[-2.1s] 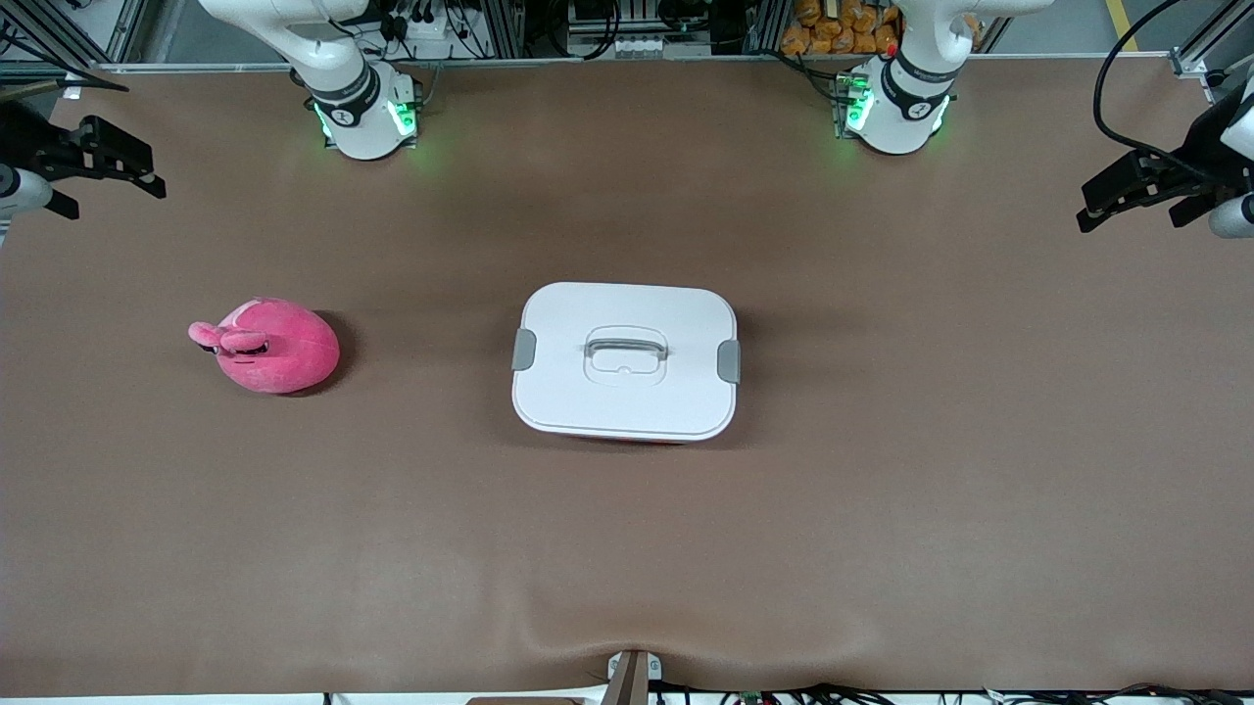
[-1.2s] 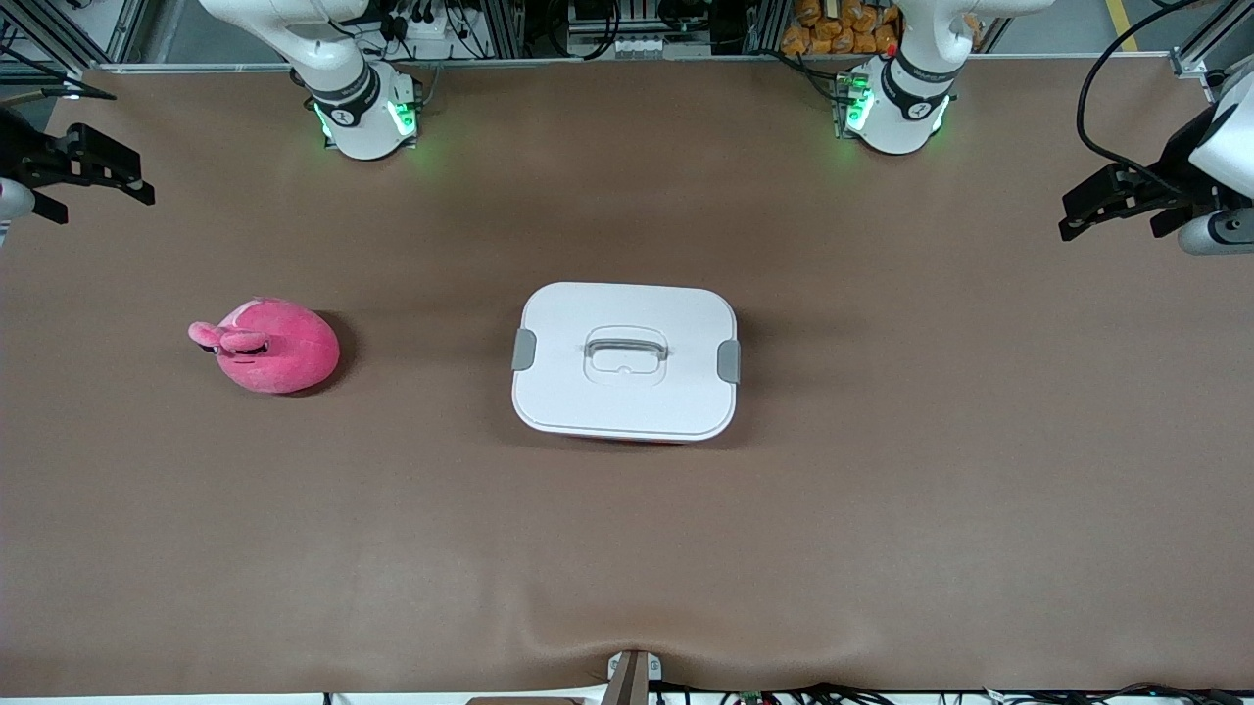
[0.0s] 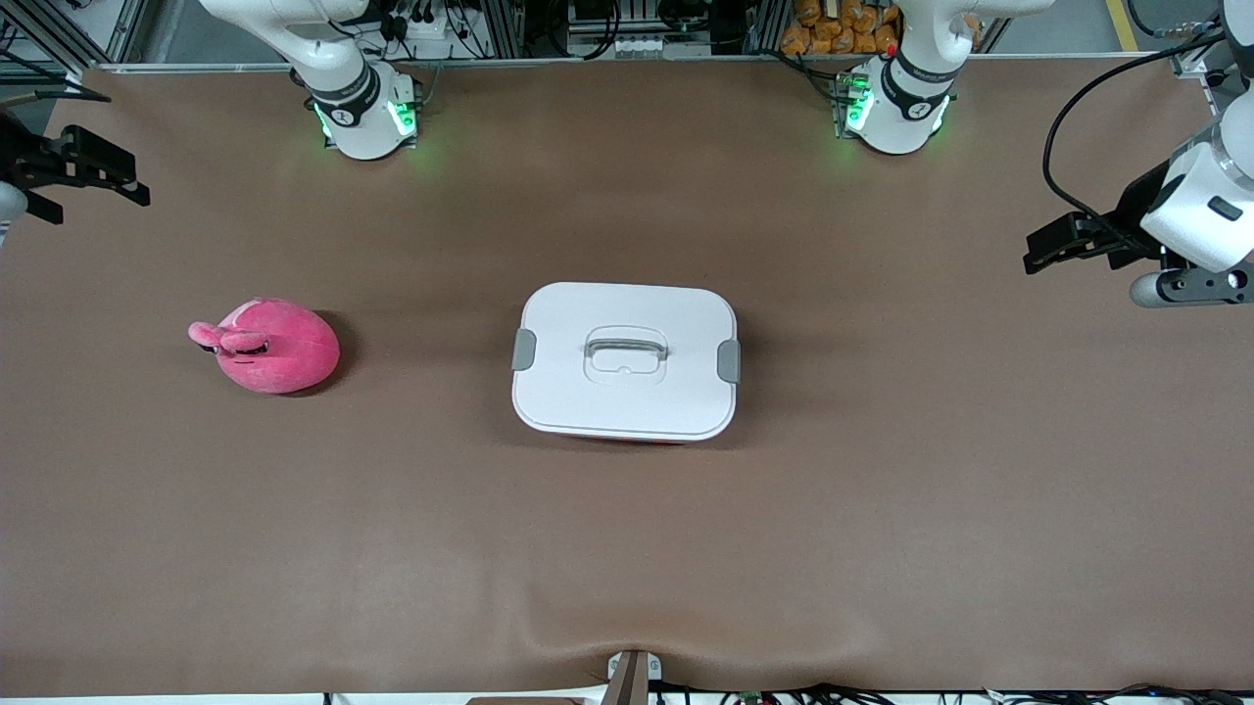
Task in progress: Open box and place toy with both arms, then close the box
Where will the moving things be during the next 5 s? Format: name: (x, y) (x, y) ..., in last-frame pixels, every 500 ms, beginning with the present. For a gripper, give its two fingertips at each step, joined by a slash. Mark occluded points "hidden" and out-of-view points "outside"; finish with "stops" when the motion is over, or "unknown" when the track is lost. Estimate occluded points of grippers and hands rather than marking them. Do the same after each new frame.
robot's left gripper: (1034, 275)/(1114, 270) (1001, 290)/(1079, 280) (945, 313)/(1017, 296) (893, 327)/(961, 302) (835, 338)/(896, 306) (786, 349)/(840, 311) (730, 357)/(775, 313) (685, 358)/(721, 310) (658, 363)/(684, 312) (647, 358)/(660, 304) (640, 357)/(642, 302)
robot's right gripper: (65, 215)/(146, 198) (64, 219)/(145, 202) (60, 219)/(140, 203) (61, 222)/(141, 206) (53, 221)/(133, 207) (64, 231)/(142, 217) (66, 235)/(143, 220) stops

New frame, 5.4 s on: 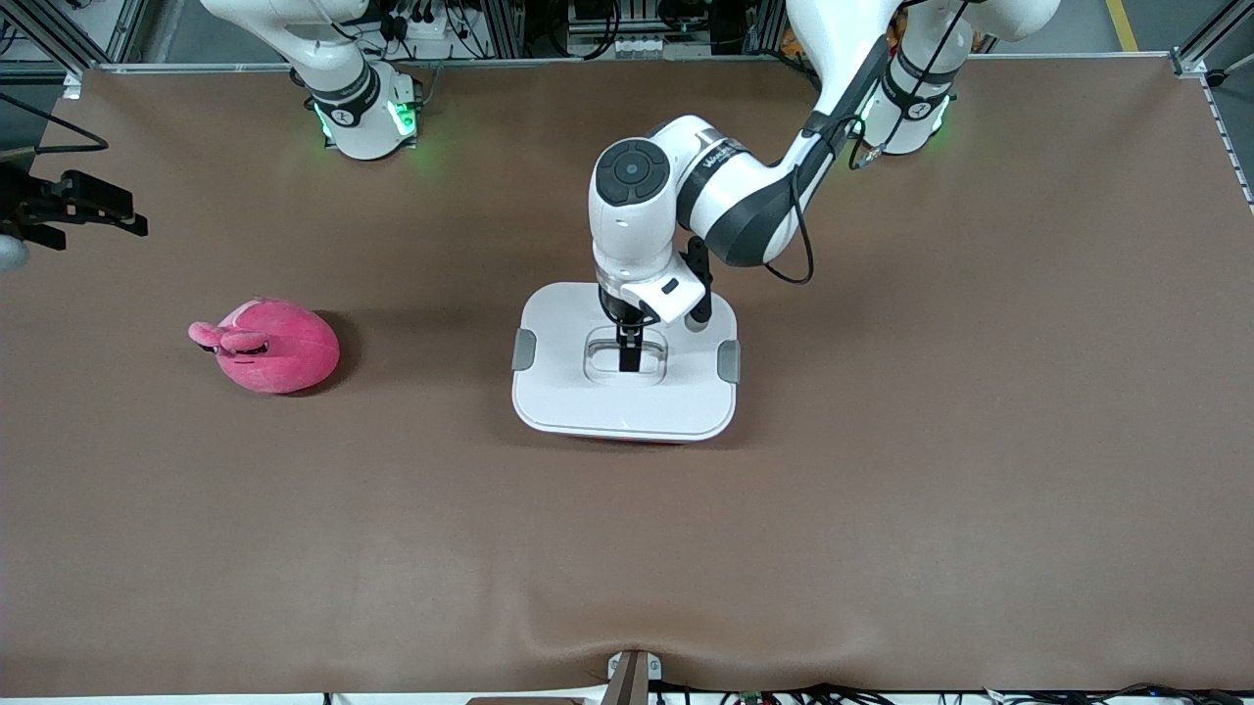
robot's left gripper: (629, 358)/(629, 304) (625, 356)/(626, 308) (626, 353)/(626, 315) (626, 349)/(625, 319) (625, 344)/(625, 324) (624, 338)/(624, 333) (624, 337)/(624, 333) (623, 337)/(623, 333) stops
robot's right gripper: (66, 240)/(143, 227) (66, 240)/(142, 228) (67, 241)/(143, 228) (68, 244)/(144, 231) (65, 245)/(141, 233) (64, 246)/(141, 233) (67, 246)/(143, 233) (71, 249)/(146, 235) (80, 251)/(155, 235) (108, 267)/(179, 245) (122, 287)/(187, 252)

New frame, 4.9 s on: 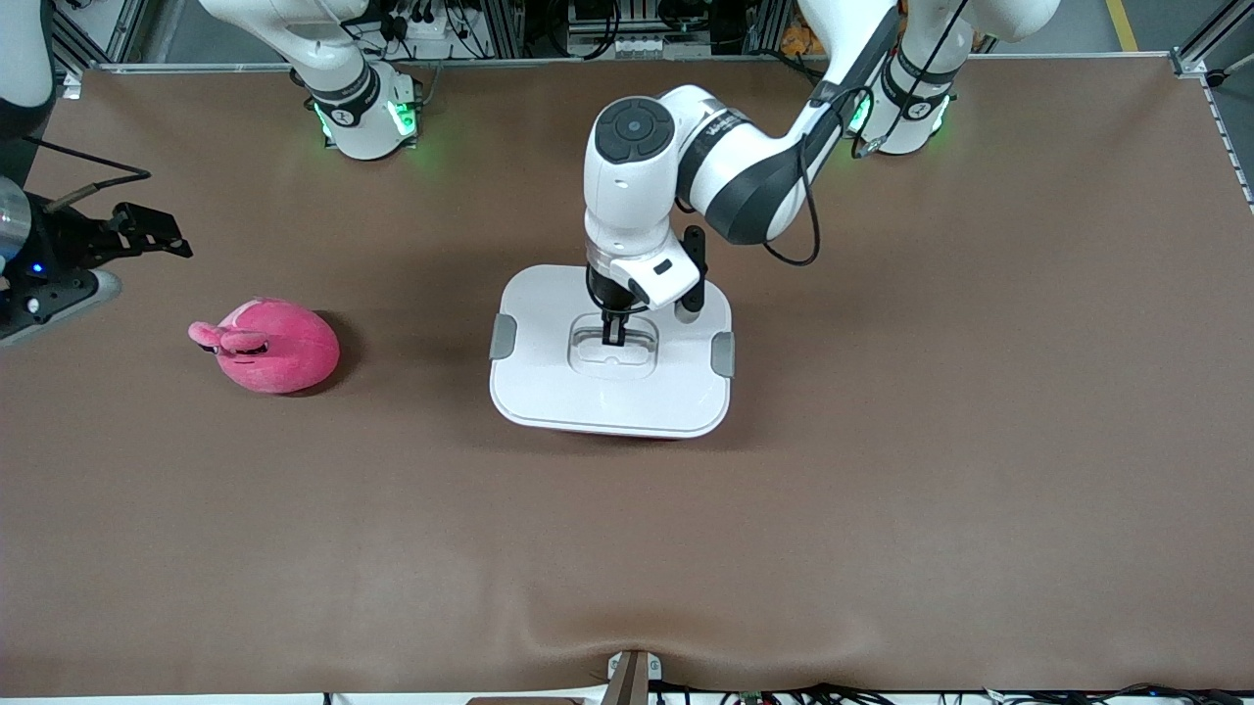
white box lid with grey handle: (611, 351) (701, 365) (791, 379) (879, 391) (957, 387) (994, 383) (998, 379) (999, 380) (1021, 382) (1026, 387) (1024, 392)
robot's left gripper: (613, 333)/(614, 328) (646, 343)/(646, 338) (761, 358)/(761, 353) (891, 378)/(892, 373) (981, 381)/(983, 376) (1014, 376)/(1017, 372) (1009, 374)/(1011, 370) (1015, 376)/(1017, 372) (1035, 377)/(1036, 373) stops
robot's right gripper: (119, 282)/(185, 249) (148, 313)/(201, 267) (163, 335)/(207, 284) (177, 351)/(214, 297) (206, 366)/(235, 311) (220, 377)/(241, 319) (234, 379)/(248, 322) (242, 371)/(254, 316) (249, 368)/(261, 313) (247, 364)/(259, 311) (249, 357)/(258, 316)

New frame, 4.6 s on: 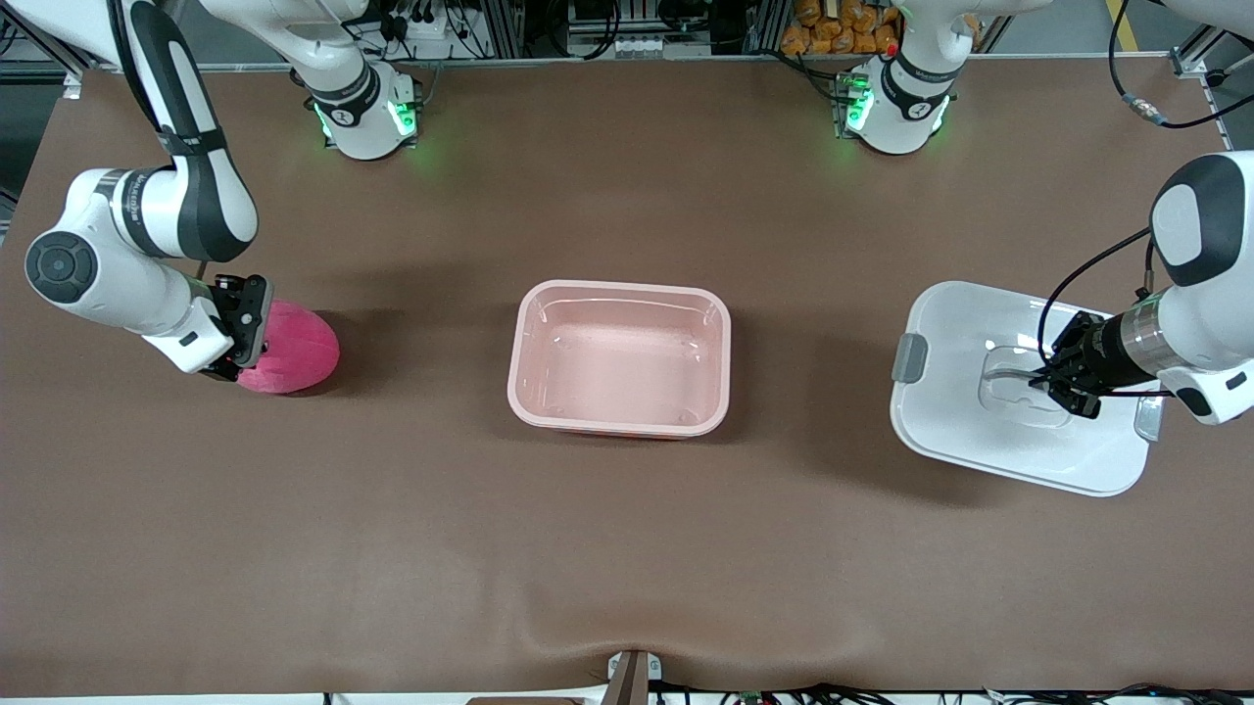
white box lid with grey handle: (1027, 388) (1024, 393) (1022, 398) (1016, 400) (996, 407) (974, 422) (974, 423) (986, 426) (1017, 429) stops
pink plush toy: (268, 347) (269, 346) (270, 345) (267, 347) (264, 345) (269, 334) (279, 321) (304, 297) (348, 286) (387, 272) (415, 270)
robot's left gripper: (1041, 381)/(1041, 376) (1037, 386)/(1037, 381) (1037, 390)/(1037, 385) (1027, 391)/(1026, 386) (1014, 399)/(1014, 394) (978, 414)/(978, 409) (989, 415)/(989, 411) (996, 417)/(997, 412) (1032, 420)/(1032, 415) stops
robot's right gripper: (246, 364)/(258, 310) (250, 355)/(258, 318) (249, 341)/(251, 332) (246, 342)/(247, 334) (233, 334)/(235, 327) (234, 325)/(238, 318) (248, 308)/(253, 301) (272, 284)/(279, 277) (322, 272)/(330, 267) (362, 259)/(370, 255) (391, 255)/(399, 253)

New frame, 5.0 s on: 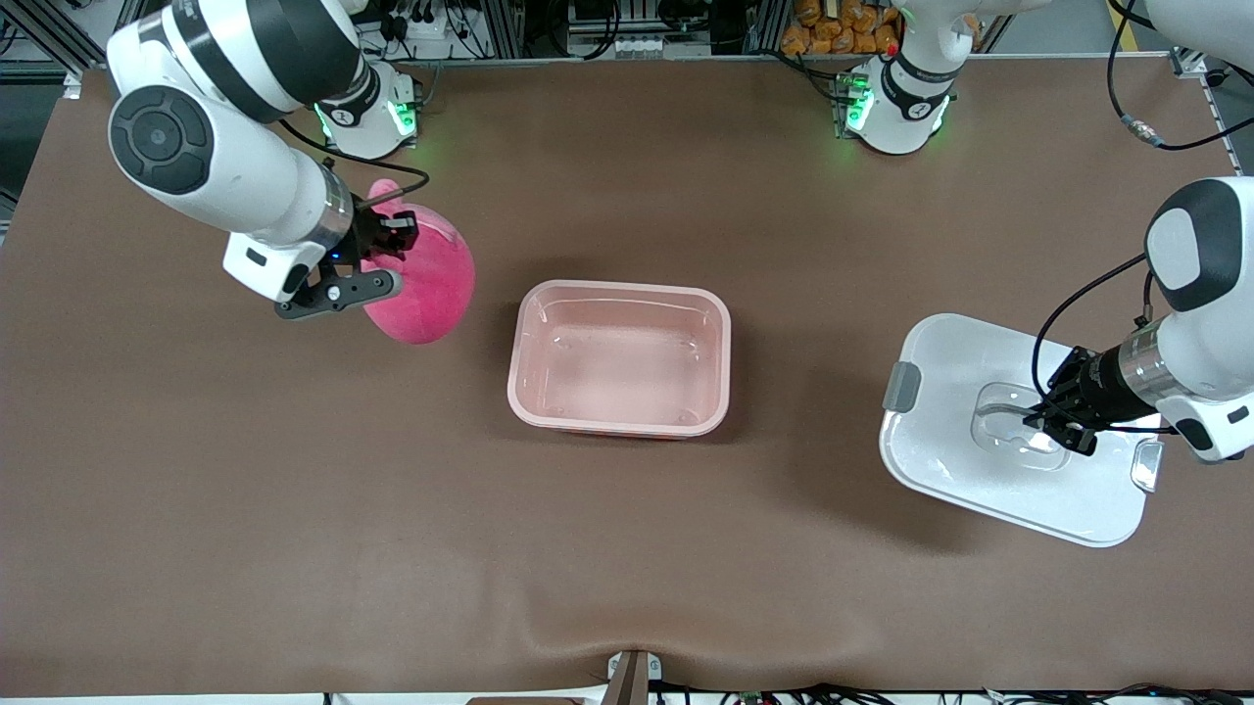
pink plush toy: (415, 270) (468, 280) (525, 299) (560, 320) (571, 331) (573, 343) (575, 354) (579, 361) (586, 364) (597, 366) (609, 368)
robot's right gripper: (391, 255)/(400, 253) (449, 267)/(457, 266) (507, 285)/(516, 284) (545, 306)/(553, 306) (558, 319)/(566, 319) (563, 334)/(571, 334) (557, 348)/(565, 349) (564, 361)/(572, 362) (581, 367)/(588, 368) (602, 373)/(609, 374) (626, 378)/(633, 379)

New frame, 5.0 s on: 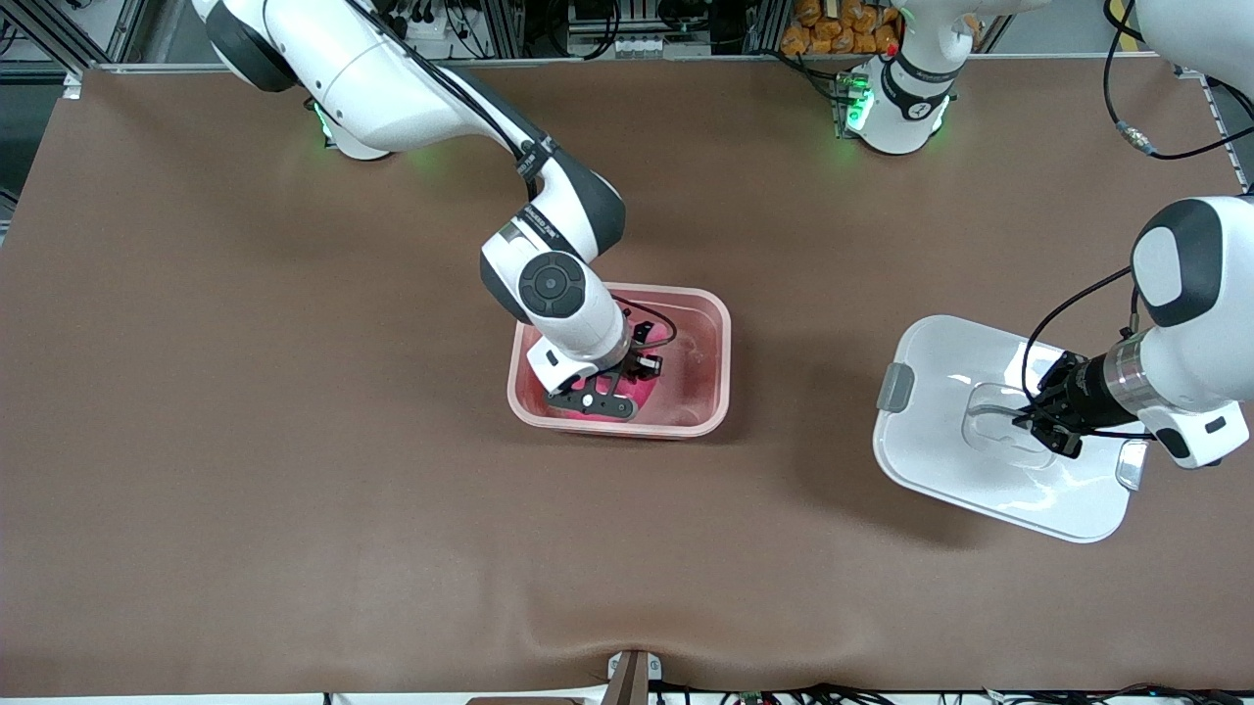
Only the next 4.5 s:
white box lid with grey handle: (1009, 429) (1009, 429) (1009, 429) (1007, 429) (1007, 429) (1005, 429) (981, 427) (943, 423) (904, 419) (842, 404)
pink plush toy: (609, 368) (619, 368) (623, 368) (623, 368) (623, 368) (628, 368) (634, 367) stops
robot's left gripper: (1025, 420)/(1026, 416) (1025, 421)/(1026, 416) (1025, 421)/(1026, 416) (1024, 421)/(1024, 416) (1023, 421)/(1024, 416) (1021, 421)/(1022, 416) (1018, 421)/(1019, 416) (959, 418)/(960, 413) (916, 410)/(917, 406) (849, 394)/(849, 389)
robot's right gripper: (627, 378)/(634, 379) (643, 382)/(650, 383) (645, 383)/(669, 386) (631, 382)/(684, 389) (636, 383)/(688, 394) (647, 380)/(699, 395) (645, 378)/(697, 395) (613, 377)/(667, 398) (556, 380)/(611, 406) (505, 377)/(560, 408)

